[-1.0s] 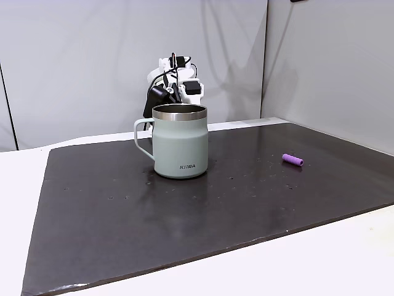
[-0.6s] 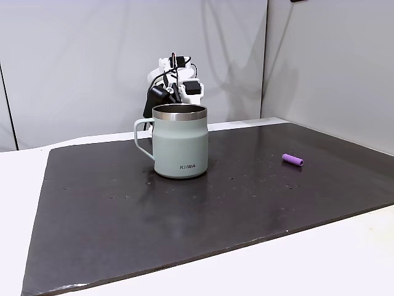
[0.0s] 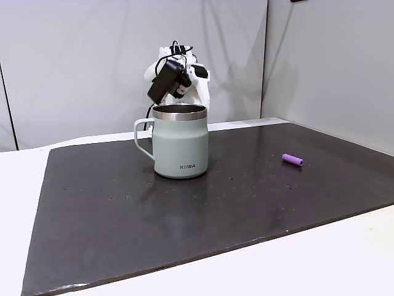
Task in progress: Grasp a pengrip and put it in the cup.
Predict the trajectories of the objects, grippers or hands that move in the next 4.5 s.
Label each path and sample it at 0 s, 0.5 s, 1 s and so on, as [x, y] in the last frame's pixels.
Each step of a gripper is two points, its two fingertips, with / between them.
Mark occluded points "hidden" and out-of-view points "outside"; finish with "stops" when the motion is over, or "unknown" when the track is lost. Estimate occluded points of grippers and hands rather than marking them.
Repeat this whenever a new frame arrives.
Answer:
purple pen grip: [292, 160] [292, 160] [292, 160] [292, 160] [292, 160] [293, 160] [292, 159] [289, 152] [258, 124] [196, 71]
white robot gripper: [171, 125]/[204, 120] [188, 85]/[225, 82] [255, 65]/[270, 61] [275, 82]/[289, 78] [283, 118]/[297, 116] [283, 148]/[296, 145] [282, 160]/[294, 158] [280, 155]/[288, 152] [252, 128]/[258, 125] [191, 78]/[198, 76]

